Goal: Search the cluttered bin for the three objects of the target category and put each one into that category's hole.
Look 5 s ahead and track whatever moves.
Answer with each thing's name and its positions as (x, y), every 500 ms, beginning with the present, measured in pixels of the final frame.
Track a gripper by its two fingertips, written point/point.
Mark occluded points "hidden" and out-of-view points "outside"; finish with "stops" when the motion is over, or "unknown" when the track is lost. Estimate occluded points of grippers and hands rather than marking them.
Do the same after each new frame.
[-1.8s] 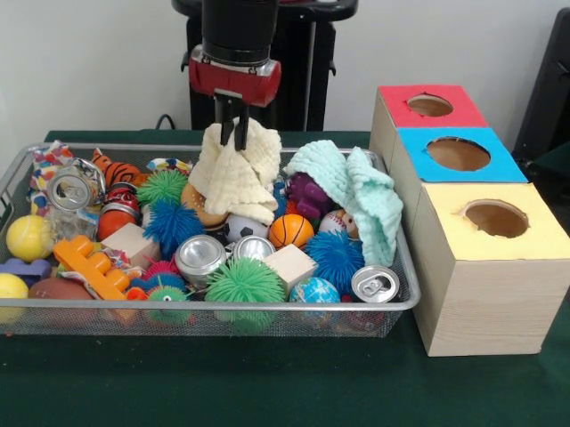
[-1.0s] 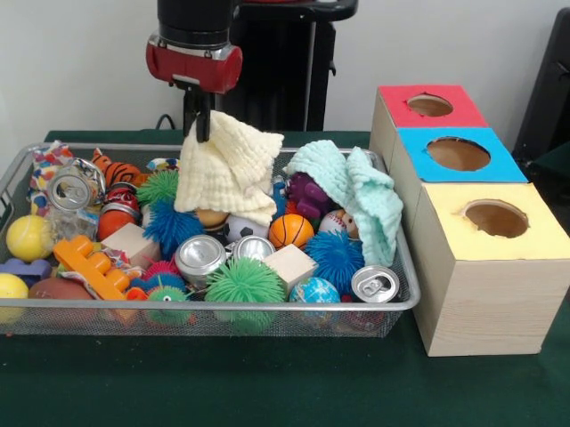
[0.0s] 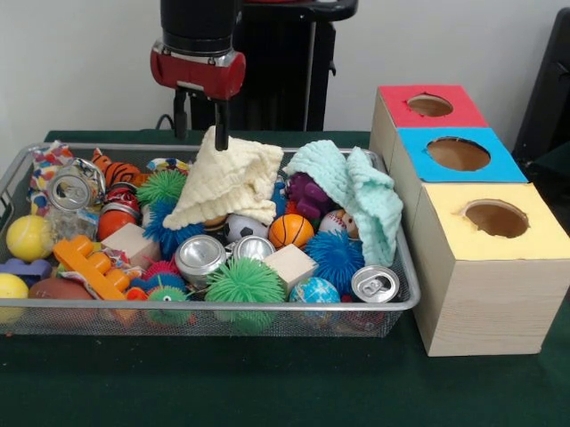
plush tiger toy: (118, 172) (118, 172) (118, 172) (119, 172) (119, 173) (114, 175) (103, 179) (95, 184) (92, 192) stops
crushed silver can: (76, 186) (76, 186) (76, 186) (76, 186) (76, 186) (72, 188) (65, 191) (59, 196) (59, 200) stops
crushed black and red cola can: (120, 202) (120, 202) (120, 202) (120, 202) (120, 202) (119, 203) (116, 204) (114, 207) (113, 214) stops
crushed clear plastic bottle: (71, 224) (71, 224) (71, 224) (71, 224) (71, 224) (71, 225) (71, 228) (71, 232) (70, 238) stops
orange toy brick: (132, 183) (132, 183) (132, 183) (132, 183) (132, 183) (129, 184) (125, 187) (121, 190) (118, 194) stops
gripper: (211, 145)/(181, 138) (204, 155)/(175, 149) (163, 165)/(135, 159) (145, 168)/(119, 162) (159, 172)/(133, 168) (153, 179)/(128, 174) (131, 183)/(107, 178) (124, 191)/(99, 185) (125, 210)/(99, 204) (128, 222)/(111, 218) (121, 220)/(121, 220)

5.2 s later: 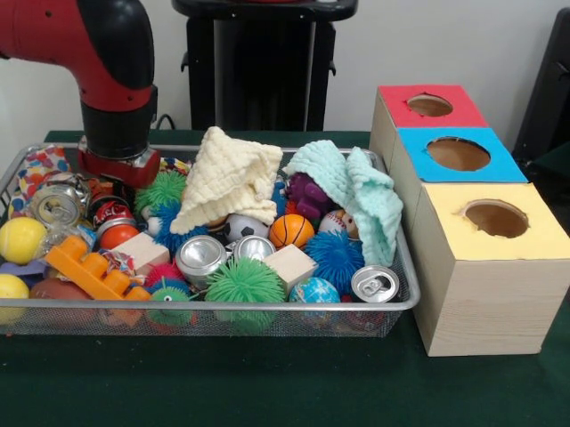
plush tiger toy: (93, 194) (90, 192) (90, 192) (90, 192) (90, 192) (90, 192) (88, 190) (75, 185) (59, 176) (57, 175) (68, 179)
crushed silver can: (60, 200) (60, 200) (60, 200) (60, 200) (60, 200) (59, 200) (54, 200) (39, 198) (23, 195) (23, 196) (44, 202)
crushed black and red cola can: (113, 216) (113, 215) (113, 215) (113, 215) (113, 215) (113, 215) (110, 215) (97, 208) (77, 200) (76, 201) (97, 206)
polka-dot wrapper: (39, 179) (39, 179) (39, 179) (39, 179) (39, 179) (39, 178) (37, 176) (31, 169) (23, 158) (22, 153) (26, 155)
orange toy brick: (118, 195) (118, 194) (118, 194) (118, 194) (118, 194) (118, 194) (116, 194) (110, 193) stops
gripper: (122, 217)/(122, 217) (110, 175)/(110, 175) (99, 147)/(99, 147) (125, 160)/(99, 151) (135, 172)/(108, 163) (145, 206)/(119, 198) (140, 223)/(116, 214) (123, 219)/(100, 209) (93, 195)/(70, 184) (93, 193)/(70, 182) (112, 209)/(89, 198)

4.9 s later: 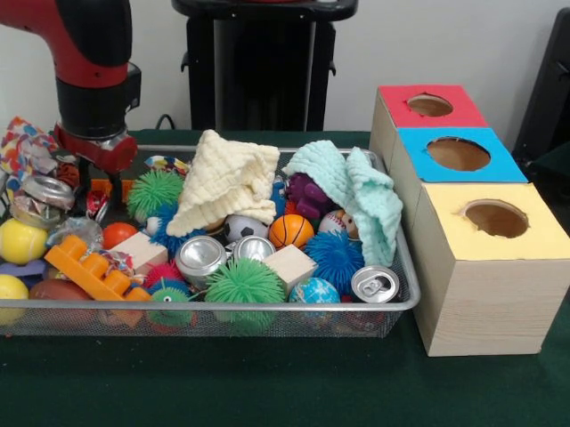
plush tiger toy: (66, 178) (76, 183) (85, 188) (85, 188) (85, 188) (84, 188) (81, 188) (78, 191) (69, 201) (70, 206) (74, 211)
crushed silver can: (42, 202) (49, 205) (53, 208) (55, 209) (55, 209) (55, 209) (54, 209) (53, 209) (51, 211) stops
crushed black and red cola can: (94, 206) (107, 206) (114, 207) (112, 208) (112, 208) (112, 208) (110, 208) (110, 208) (110, 206) (113, 204) (115, 204)
polka-dot wrapper: (26, 155) (31, 157) (41, 160) (46, 162) (46, 162) (45, 162) (41, 163) (37, 167) (23, 185) stops
orange toy brick: (107, 190) (111, 186) (115, 173) (110, 175) (110, 175) (109, 176) (106, 177) (106, 178) (109, 184) stops
gripper: (109, 207)/(86, 196) (124, 206)/(102, 195) (147, 181)/(124, 171) (144, 170)/(121, 158) (143, 170)/(120, 158) (131, 177)/(109, 165) (106, 182)/(85, 169) (94, 184)/(73, 171) (73, 221)/(53, 208) (71, 227)/(51, 214) (70, 229)/(70, 229)

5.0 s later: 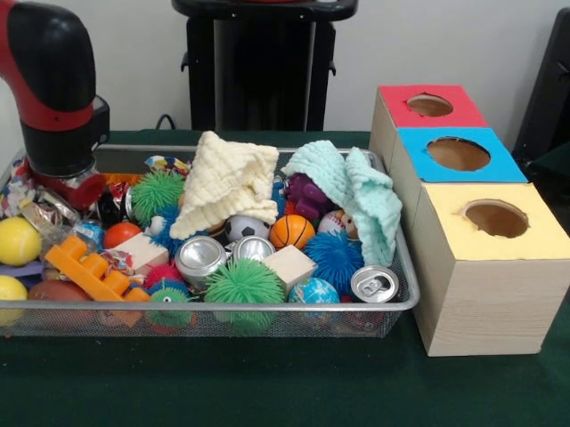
plush tiger toy: (74, 211) (80, 212) (94, 212) (96, 199) (93, 168) (91, 133) (105, 146) (132, 165) (163, 161) (171, 151) (177, 135)
crushed silver can: (49, 213) (51, 213) (56, 209) (51, 206) (61, 210) (73, 213) (78, 214) stops
polka-dot wrapper: (21, 186) (24, 184) (35, 181) (34, 181) (37, 181) (48, 178) stops
crushed clear plastic bottle: (74, 238) (74, 238) (73, 238) (60, 245) (48, 249) stops
gripper: (70, 229)/(70, 229) (73, 229)/(73, 229) (95, 234)/(95, 234) (91, 225)/(91, 225) (61, 175)/(61, 175) (51, 123)/(51, 123) (72, 148)/(72, 148) (118, 188)/(118, 188) (154, 171)/(154, 171) (151, 155)/(151, 155) (158, 143)/(158, 143)

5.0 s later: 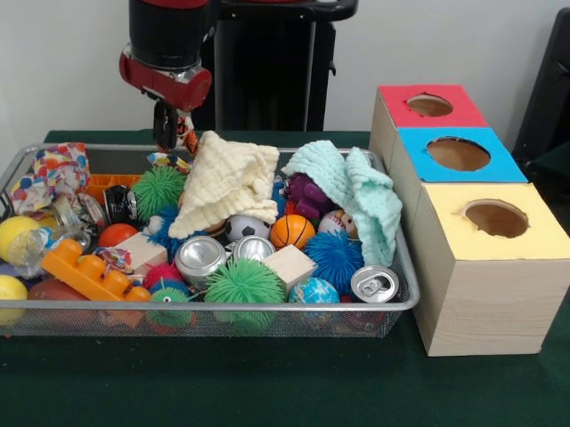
plush tiger toy: (177, 135) (219, 120) (267, 105) (274, 90) (276, 80) (300, 75) (323, 76) (339, 78) (346, 78) (358, 74) (371, 71)
gripper: (158, 143)/(158, 143) (195, 126)/(195, 126) (255, 108)/(255, 108) (260, 93)/(260, 93) (253, 83)/(253, 83) (282, 76)/(282, 76) (305, 78)/(305, 78) (323, 80)/(323, 80) (328, 79)/(328, 79) (340, 71)/(340, 71) (350, 67)/(350, 67)

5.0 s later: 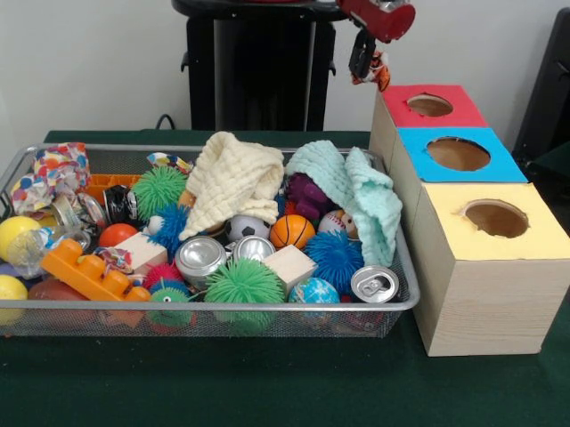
plush tiger toy: (371, 71) (387, 69) (397, 57) (398, 51) (396, 61) (396, 73) (403, 76) (412, 77) (408, 74) (403, 72) (403, 62)
gripper: (350, 67)/(350, 67) (364, 65)/(364, 65) (373, 49)/(373, 49) (373, 43)/(373, 43) (372, 52)/(372, 52) (366, 72)/(366, 72) (376, 81)/(376, 81) (384, 83)/(384, 83) (379, 76)/(379, 76) (375, 73)/(375, 73) (372, 59)/(372, 59)

